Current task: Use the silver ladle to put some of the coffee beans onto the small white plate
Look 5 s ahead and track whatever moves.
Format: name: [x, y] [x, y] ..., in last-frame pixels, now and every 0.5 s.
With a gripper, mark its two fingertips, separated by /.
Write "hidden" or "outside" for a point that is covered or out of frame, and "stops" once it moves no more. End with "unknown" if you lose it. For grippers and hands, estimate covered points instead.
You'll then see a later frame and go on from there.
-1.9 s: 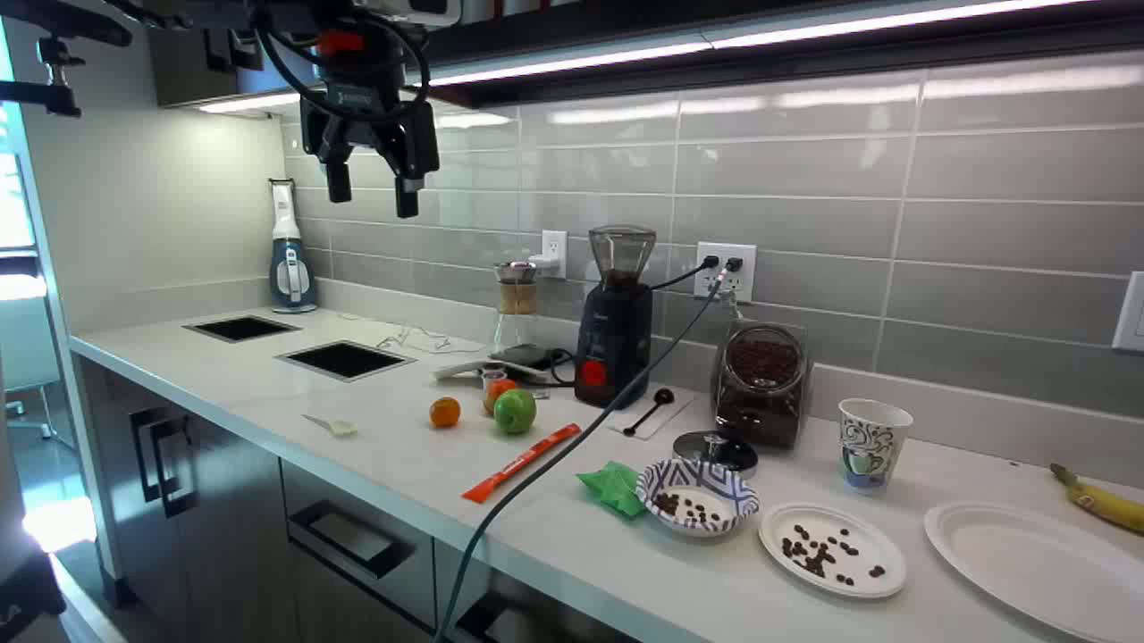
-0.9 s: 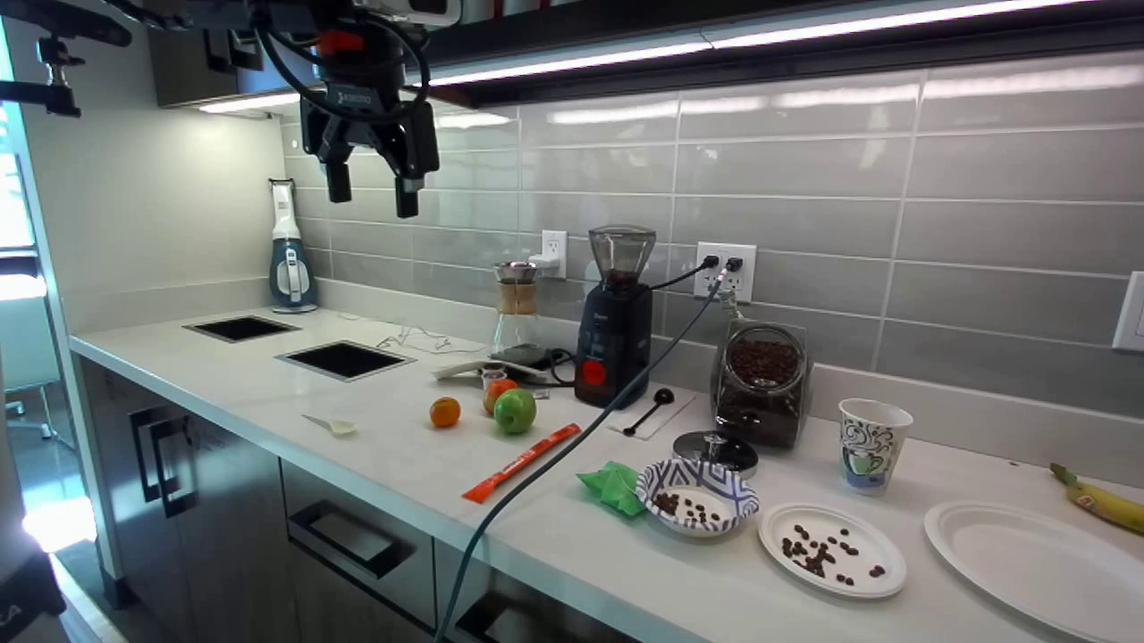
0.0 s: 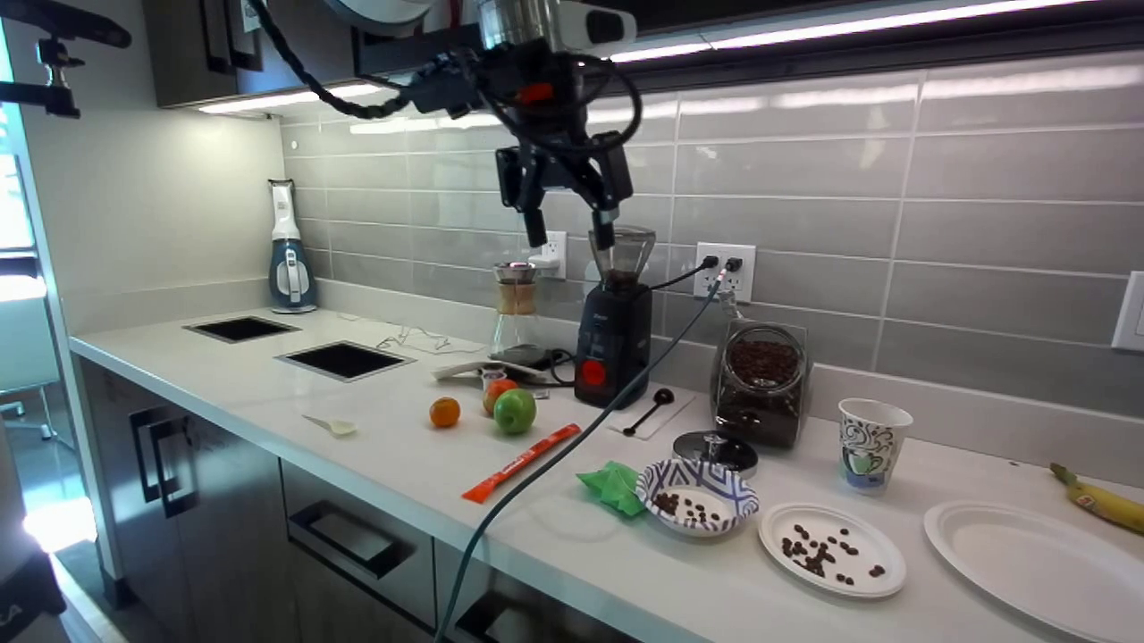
gripper: [605, 247]/[542, 246] [673, 288]/[608, 295] [675, 279]/[610, 286] [677, 278]/[613, 286] [745, 278]/[682, 297] [778, 302]/[722, 333] [782, 331]/[731, 364] [788, 358]/[739, 391] stops

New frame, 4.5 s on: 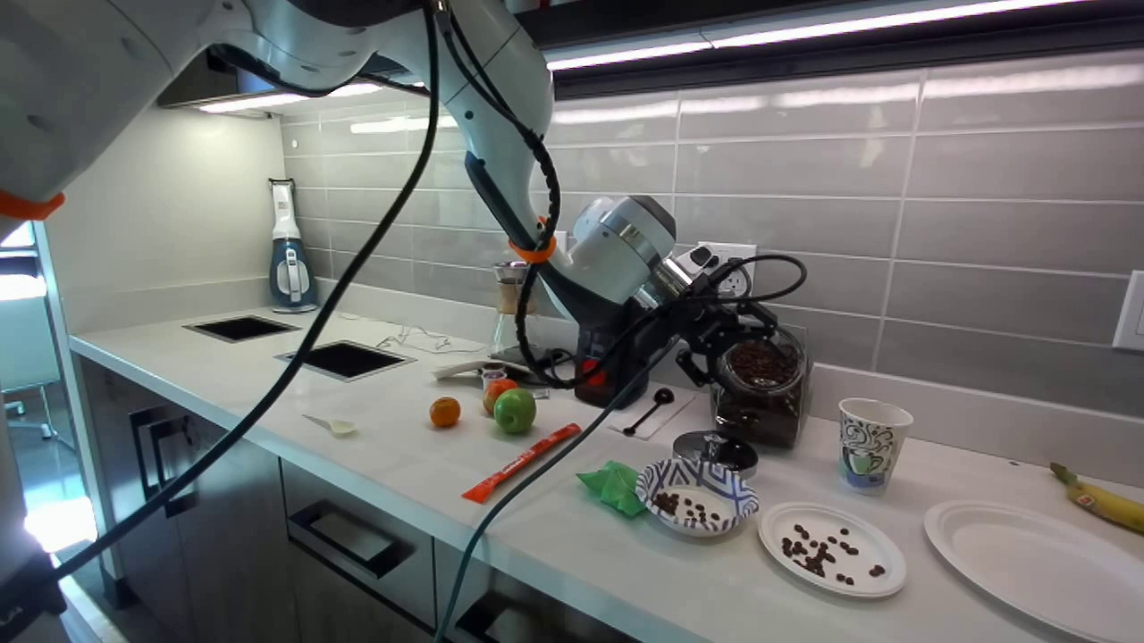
gripper: [784, 357]/[739, 392] [784, 357]/[744, 396] [783, 362]/[751, 397] [780, 373]/[762, 395] [772, 388]/[771, 390] [774, 387]/[772, 389] [775, 375]/[774, 377] [777, 372]/[775, 374] [767, 382]/[765, 383] stops

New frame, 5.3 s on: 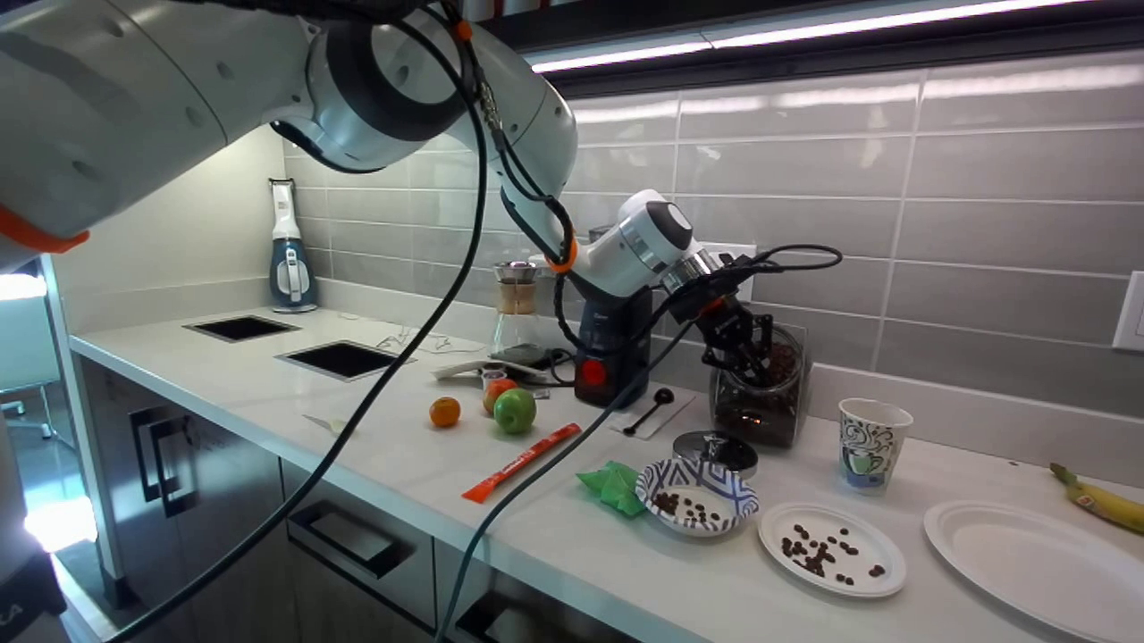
silver ladle: [767, 380] [767, 380] [767, 379] [764, 377] [759, 378] [755, 377] [752, 374] [749, 372] [750, 389] [757, 412] [775, 440]
gripper: [772, 382]/[770, 383] [780, 378]/[778, 380] [778, 379]/[777, 380] [766, 381]/[764, 383] [758, 384]/[757, 386] [755, 380]/[754, 382] [755, 360]/[753, 362] [751, 364]/[750, 366] [737, 384]/[735, 386] [738, 420]/[737, 422] [748, 447]/[747, 449]

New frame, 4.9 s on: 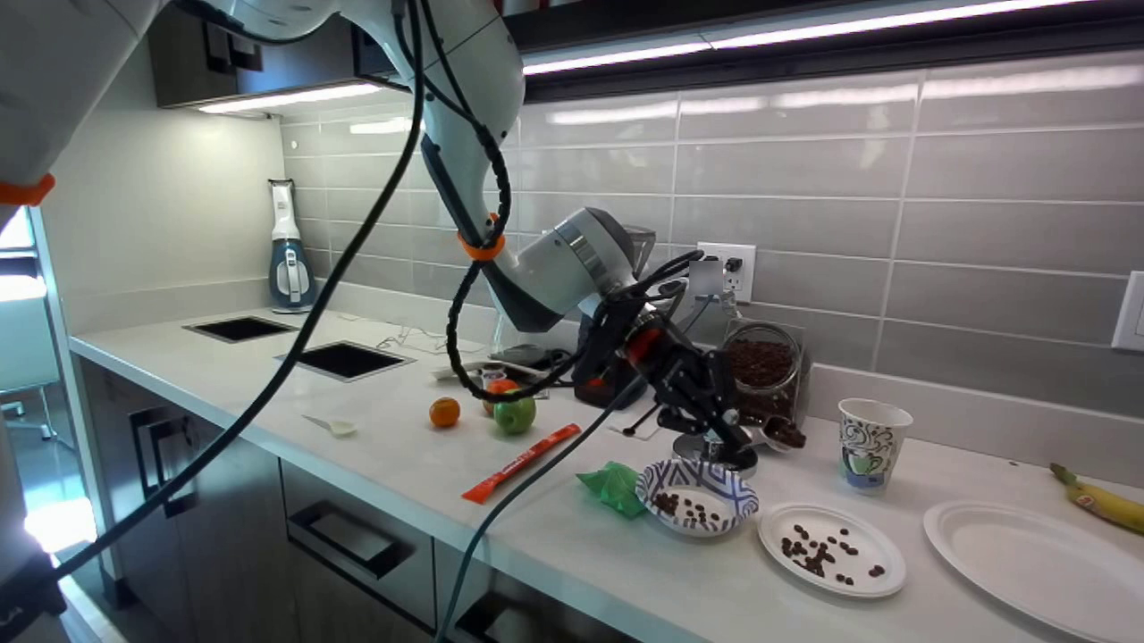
silver ladle: [772, 434] [783, 457] [789, 474] [794, 489] [798, 500] [801, 500] [804, 498] [806, 496] [807, 494] [802, 492] [799, 487]
gripper: [746, 442]/[744, 444] [754, 463]/[752, 465] [756, 495]/[754, 497] [763, 510]/[760, 510] [766, 516]/[762, 516] [765, 517]/[762, 517] [779, 516]/[776, 515] [779, 513]/[776, 512] [781, 517]/[778, 516] [780, 520]/[776, 518] [769, 514]/[766, 512]

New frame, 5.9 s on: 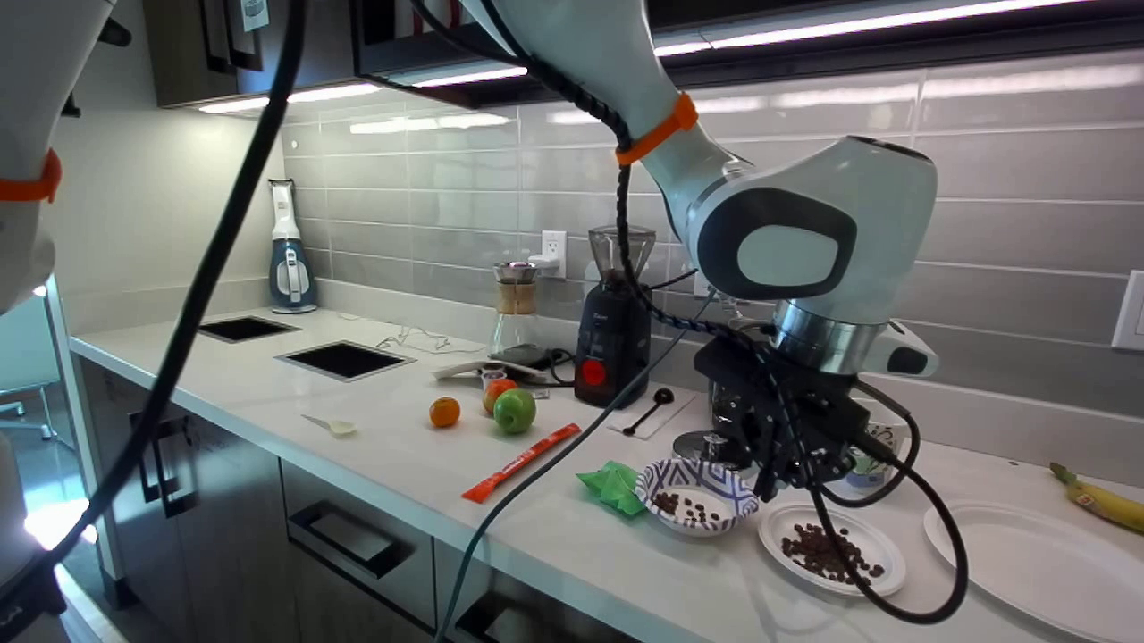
silver ladle: [794, 475] [797, 474] [801, 472] [792, 461] [785, 427] [787, 386] [778, 357] [766, 357] [765, 362] stops
gripper: [766, 499]/[763, 496] [768, 493]/[765, 491] [766, 493]/[763, 490] [777, 490]/[773, 488] [765, 452]/[762, 452] [794, 383]/[791, 384] [779, 358]/[777, 360] [765, 359]/[763, 361] [772, 359]/[771, 361] stops

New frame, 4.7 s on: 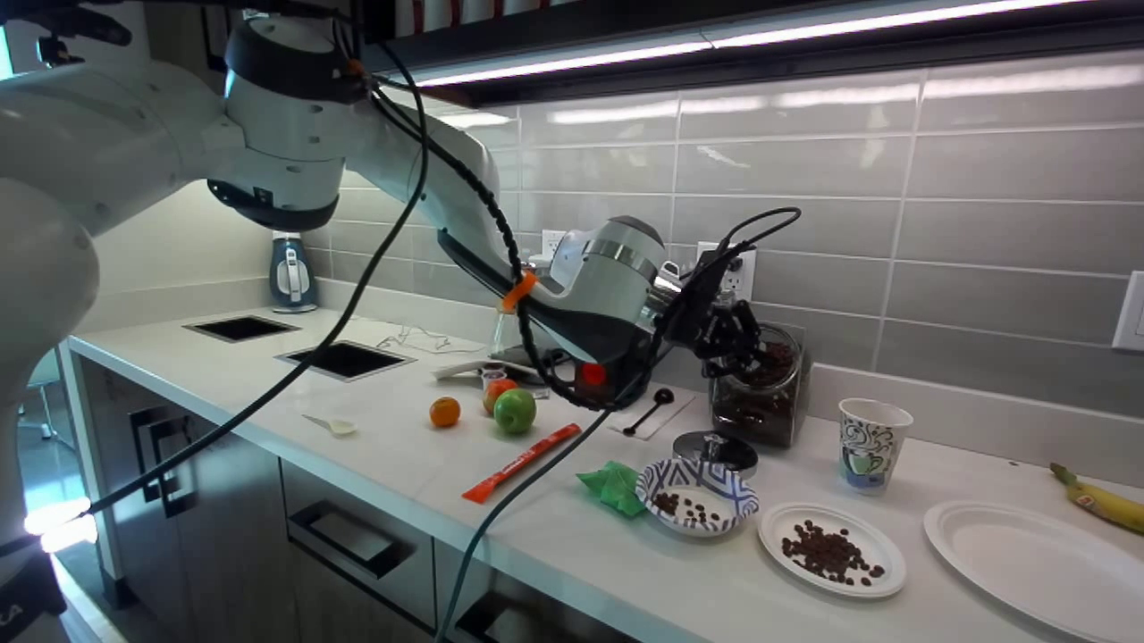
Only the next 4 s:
gripper: [773, 365]/[772, 367] [774, 371]/[773, 373] [784, 353]/[774, 384] [788, 345]/[769, 397] [792, 347]/[767, 399] [793, 343]/[752, 393] [786, 347]/[724, 387] [766, 373]/[694, 393] [739, 390]/[669, 389]

